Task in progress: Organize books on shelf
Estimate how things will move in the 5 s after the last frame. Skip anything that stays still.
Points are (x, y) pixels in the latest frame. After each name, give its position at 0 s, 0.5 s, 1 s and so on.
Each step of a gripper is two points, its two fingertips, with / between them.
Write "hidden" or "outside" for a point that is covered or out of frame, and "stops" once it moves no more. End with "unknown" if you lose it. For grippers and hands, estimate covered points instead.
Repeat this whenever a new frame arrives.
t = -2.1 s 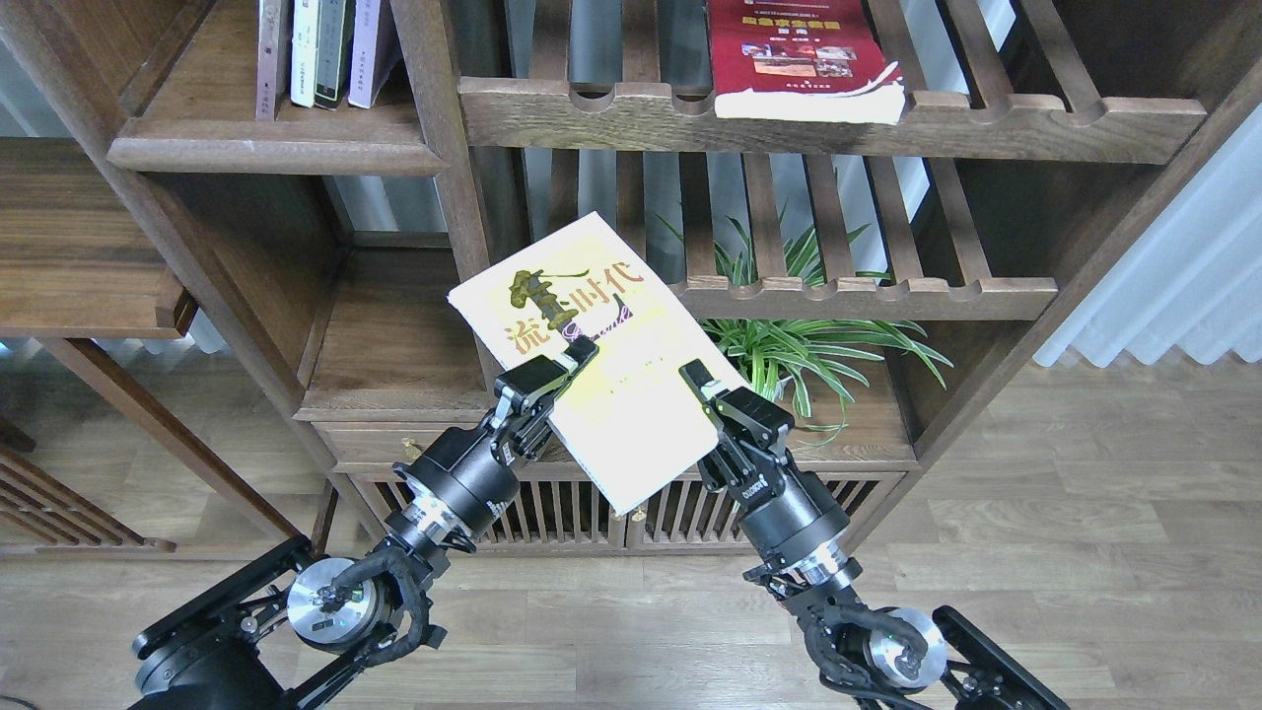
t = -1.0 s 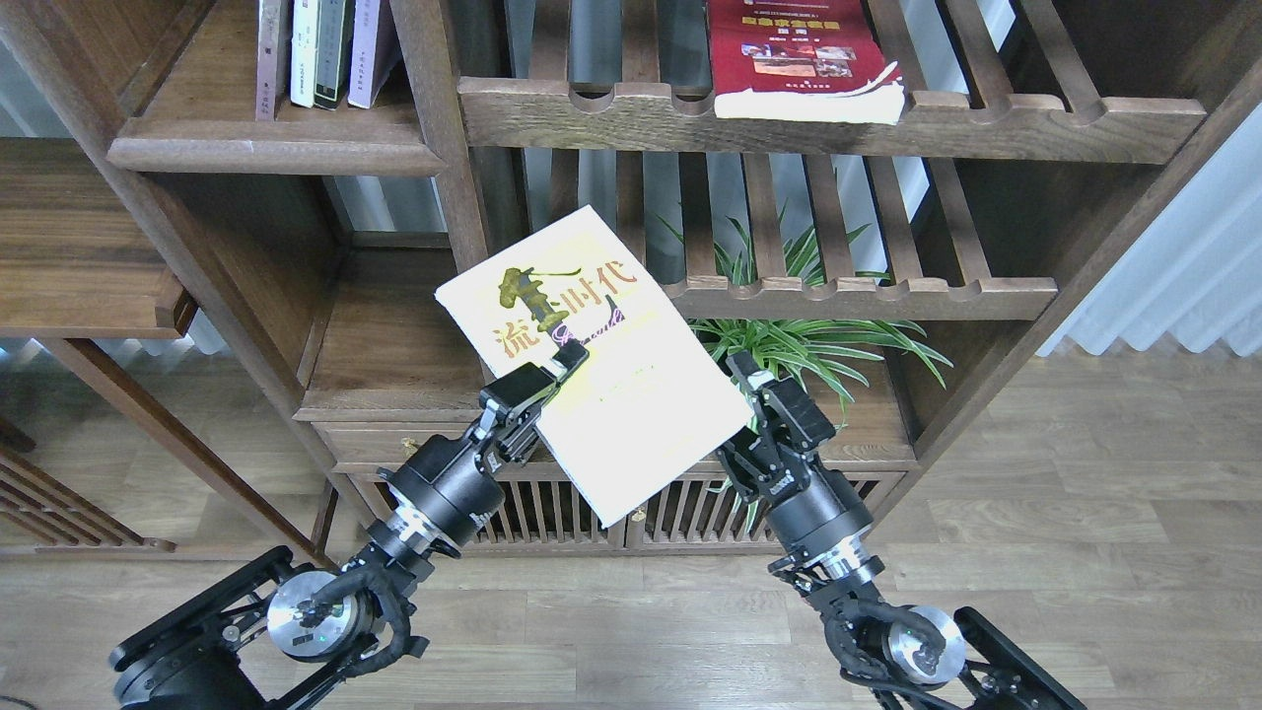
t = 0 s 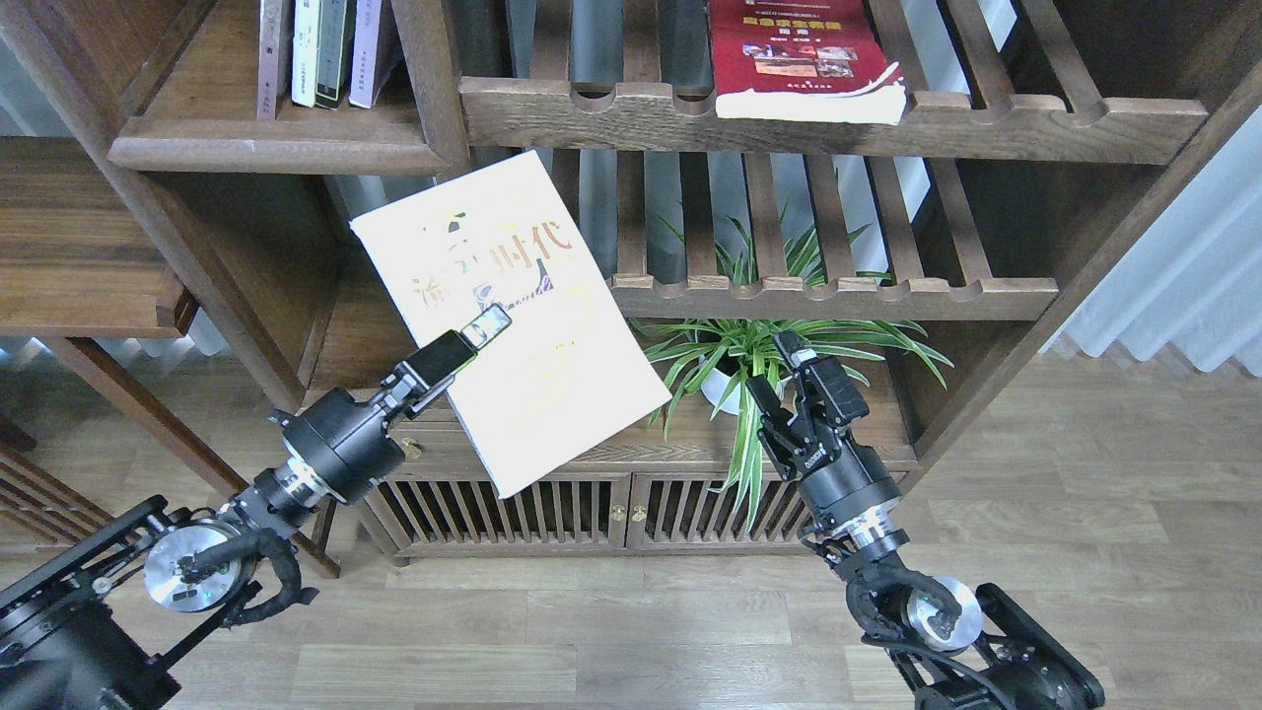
white and yellow book: (513, 321) (448, 199) (483, 83) (437, 53) (261, 16) (152, 6) (32, 16) (71, 28) (83, 39) (120, 44) (160, 35)
robot's left gripper: (508, 309)/(508, 309) (457, 192)/(457, 192) (441, 11)/(441, 11) outside outside outside outside outside outside outside outside
robot's right gripper: (794, 349)/(730, 370) (793, 356)/(730, 377) (799, 355)/(736, 376) (791, 360)/(728, 383) (783, 359)/(720, 383) (773, 360)/(710, 385) (721, 382)/(660, 412) (677, 410)/(619, 449) (654, 427)/(597, 470) (647, 431)/(591, 477) (638, 439)/(582, 488)

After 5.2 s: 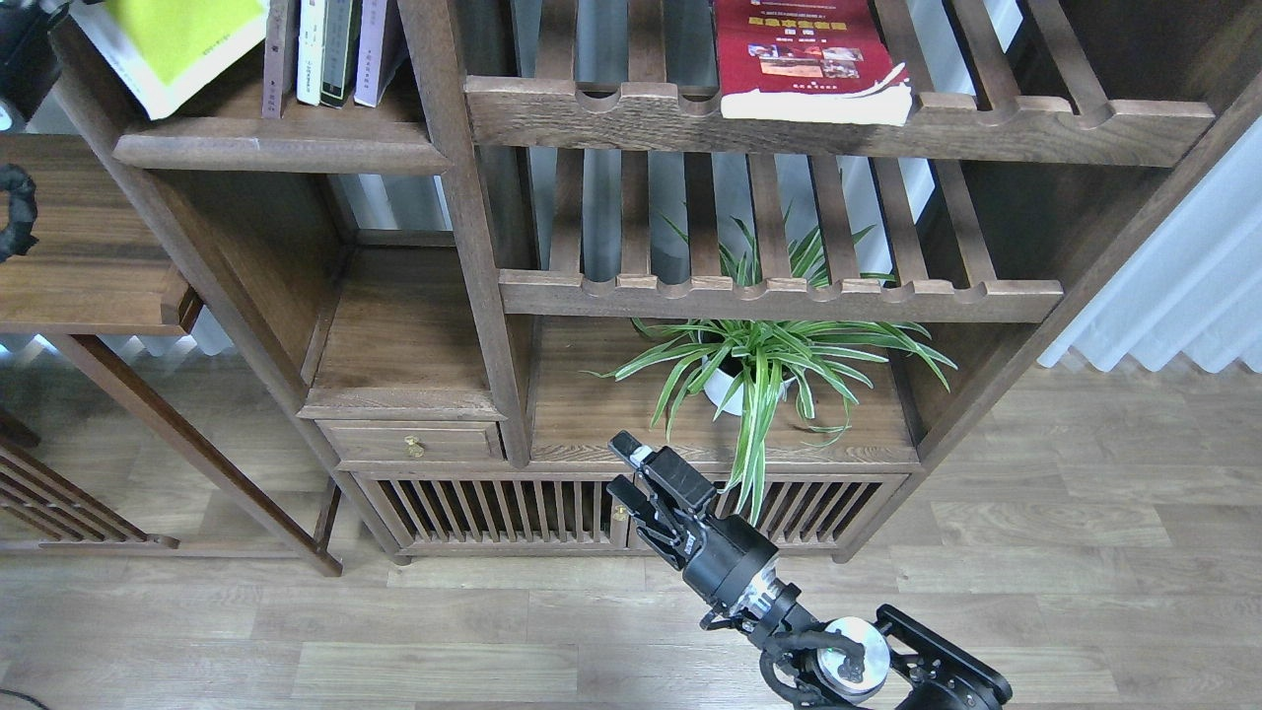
white and yellow book: (174, 32) (198, 29) (204, 28) (213, 29) (226, 34) (231, 42) stops

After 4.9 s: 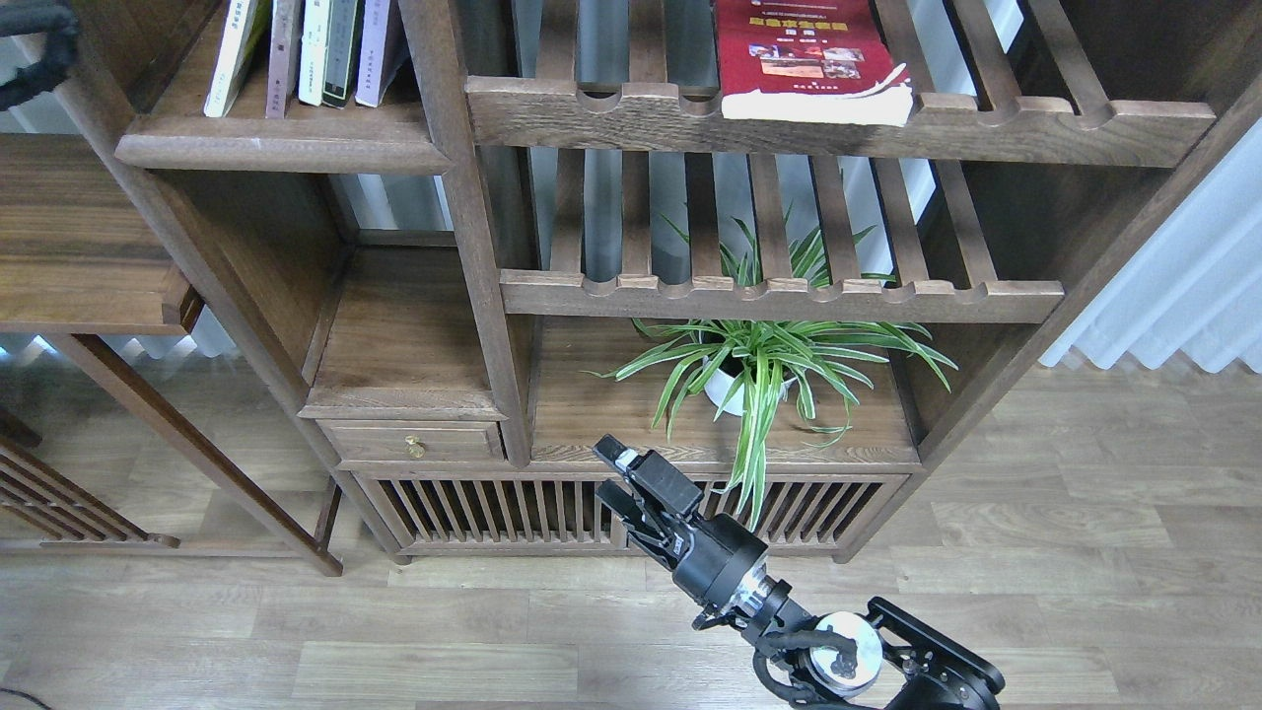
robot's left gripper: outside outside outside outside outside/(377, 13) (362, 86)/(465, 171) (441, 149)/(532, 230) (472, 164)/(558, 247) (477, 167)/(562, 250) stops
robot's right gripper: (626, 437)/(566, 496) (633, 377)/(563, 432) (672, 278)/(588, 332) (721, 232)/(632, 277) (786, 177)/(691, 213) (762, 156)/(673, 191) (817, 137)/(729, 166) (820, 108)/(731, 139) (836, 83)/(751, 114) (838, 59)/(772, 82) (824, 79)/(765, 100)

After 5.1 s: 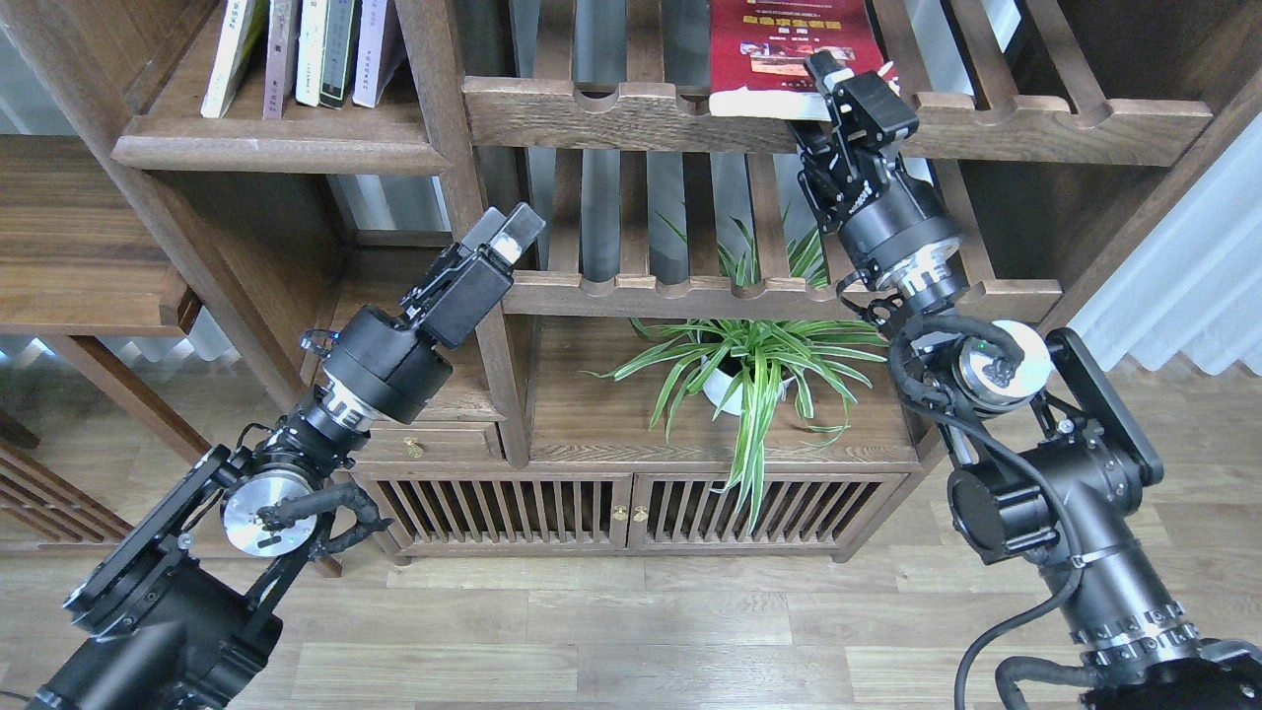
red book: (797, 51) (803, 45) (811, 37) (855, 50) (853, 90) (805, 110) (756, 128) (699, 147) (654, 172) (641, 172) (632, 173)
robot's left gripper: (481, 171)/(565, 254) (481, 172)/(564, 255) (480, 184)/(561, 266) (452, 171)/(542, 241) (439, 158)/(521, 225) (454, 60)/(540, 127) (467, 52)/(549, 111) (511, 98)/(584, 155) (530, 121)/(599, 177) (558, 131)/(616, 180) (572, 136)/(626, 182)
robot's right gripper: (822, 80)/(769, 99) (814, 73)/(791, 81) (809, 61)/(804, 62) (871, 64)/(866, 65) (847, 161)/(842, 163) (786, 188)/(781, 190) (762, 187)/(757, 190) (710, 212)/(704, 215) (673, 236)/(668, 240) (664, 236)/(658, 240) (653, 236)/(647, 240)

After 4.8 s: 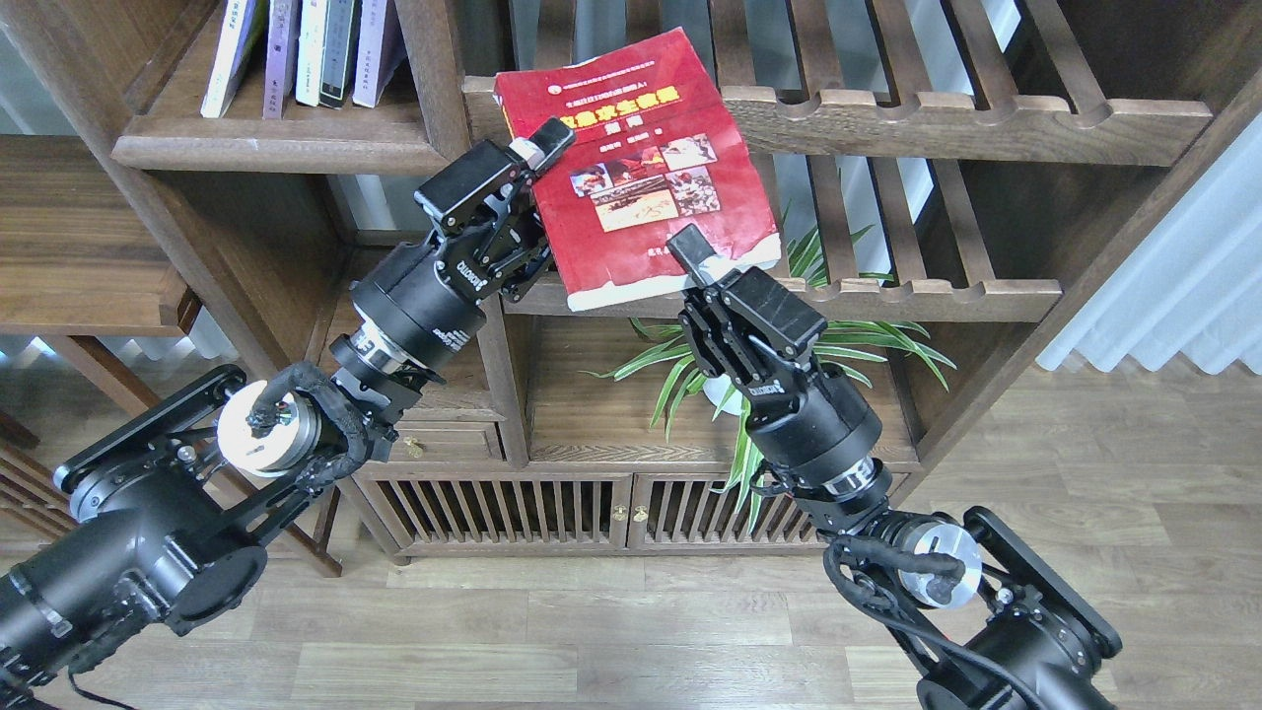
red book: (639, 170) (623, 177) (625, 173) (628, 163) (626, 159) (628, 163) (635, 170) (666, 166) (674, 95) (494, 16) hidden
robot's left gripper: (565, 135)/(618, 181) (572, 135)/(626, 181) (579, 138)/(622, 174) (610, 140)/(628, 155) (618, 139)/(626, 145) (611, 141)/(619, 148) (613, 147)/(620, 153) (650, 150)/(656, 157) (644, 27)/(650, 35) outside outside
robot's right gripper: (662, 232)/(656, 236) (648, 241)/(643, 245) (641, 249)/(635, 254) (643, 248)/(637, 253) (646, 245)/(635, 254) (684, 222)/(627, 264) (832, 166)/(738, 208) (870, 176)/(775, 208) (863, 184)/(769, 215) (857, 192)/(765, 224) (824, 169)/(731, 207)

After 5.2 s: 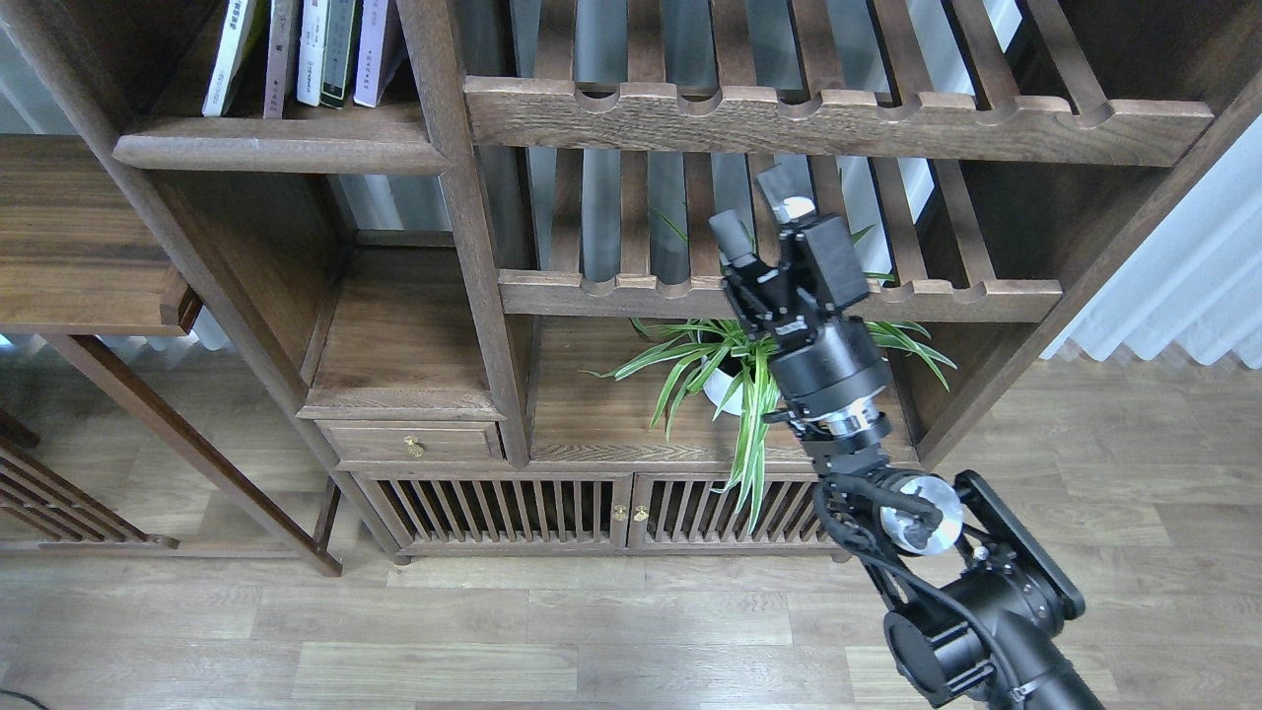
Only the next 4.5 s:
red book: hidden hidden hidden hidden hidden (73, 7) (162, 4) hidden hidden (174, 45)
robot's right gripper: (777, 172)/(685, 213) (694, 160)/(603, 215) (647, 181)/(560, 245) (627, 200)/(542, 267) (624, 205)/(539, 273) (607, 219)/(524, 289) stops

